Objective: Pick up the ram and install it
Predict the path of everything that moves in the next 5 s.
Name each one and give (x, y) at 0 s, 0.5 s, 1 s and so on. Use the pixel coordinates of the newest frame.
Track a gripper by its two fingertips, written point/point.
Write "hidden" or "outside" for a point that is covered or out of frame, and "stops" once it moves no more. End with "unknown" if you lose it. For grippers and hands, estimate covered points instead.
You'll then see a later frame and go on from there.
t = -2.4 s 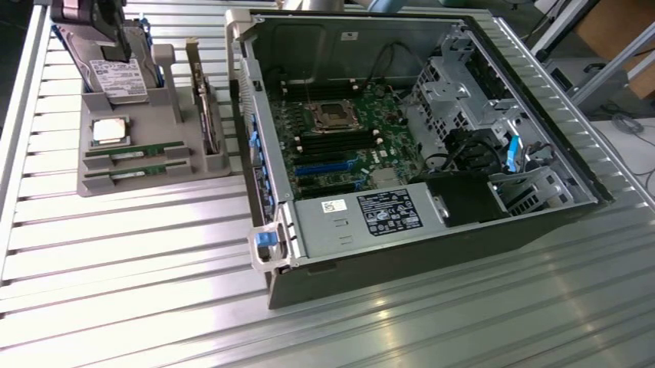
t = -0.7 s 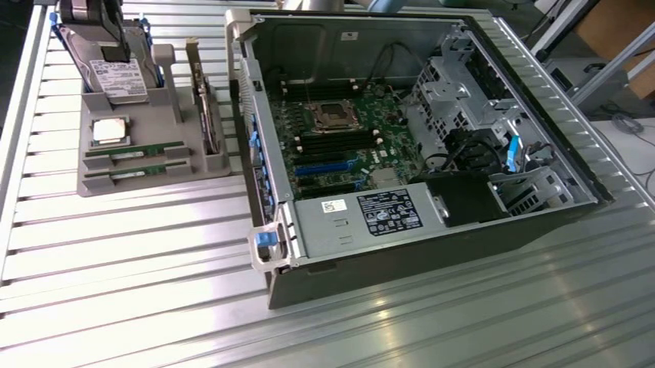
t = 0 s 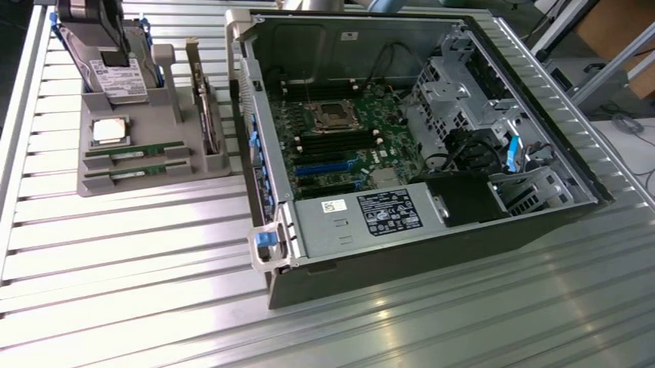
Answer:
black robot gripper: (117, 66)/(118, 62) (117, 70)/(118, 66) (117, 72)/(118, 68) (118, 73)/(119, 69) (118, 75)/(119, 71) (119, 77)/(120, 73) (120, 79)/(121, 75) (120, 81)/(121, 77) (121, 83)/(122, 79) stops

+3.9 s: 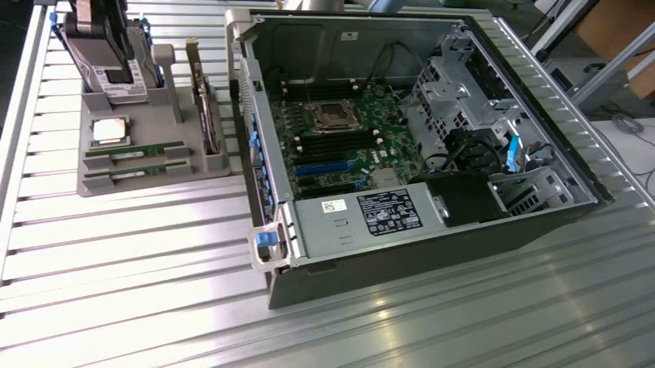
black robot gripper: (121, 83)/(122, 79) (122, 85)/(123, 81) (122, 87)/(123, 83) (123, 89)/(124, 85) (124, 91)/(125, 87) (124, 94)/(125, 90) (125, 96)/(126, 92) (127, 98)/(128, 94) (127, 100)/(128, 95) stops

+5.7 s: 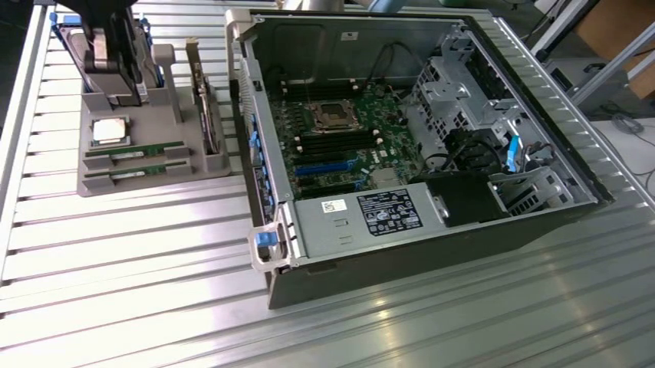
black robot gripper: (130, 106)/(131, 102) (131, 108)/(132, 104) (132, 111)/(133, 106) (133, 112)/(134, 108) (134, 115)/(135, 111) (134, 117)/(135, 113) (135, 120)/(136, 115) (136, 122)/(137, 118) (137, 123)/(138, 119) stops

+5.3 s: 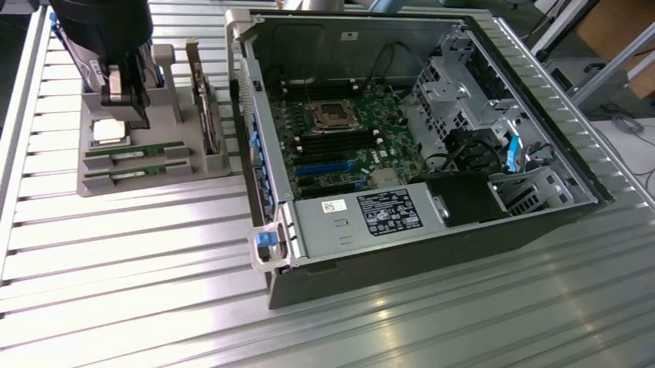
black robot gripper: (139, 129)/(140, 125) (140, 130)/(141, 126) (141, 132)/(142, 128) (141, 135)/(142, 131) (142, 137)/(143, 133) (143, 139)/(144, 135) (144, 140)/(145, 136) (144, 142)/(145, 137) stops

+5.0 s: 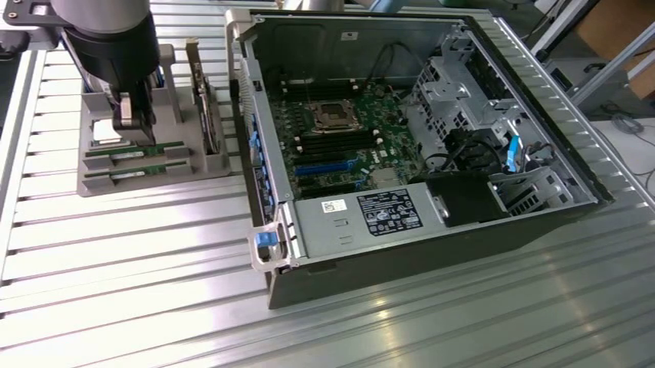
black robot gripper: (146, 145)/(147, 141) (146, 147)/(147, 143) (147, 149)/(148, 145) (147, 151)/(148, 147) (148, 153)/(149, 149) (149, 156)/(150, 151) (149, 158)/(150, 154) (148, 162)/(149, 157) (145, 165)/(146, 161) (143, 168)/(144, 164) (141, 173)/(142, 169)

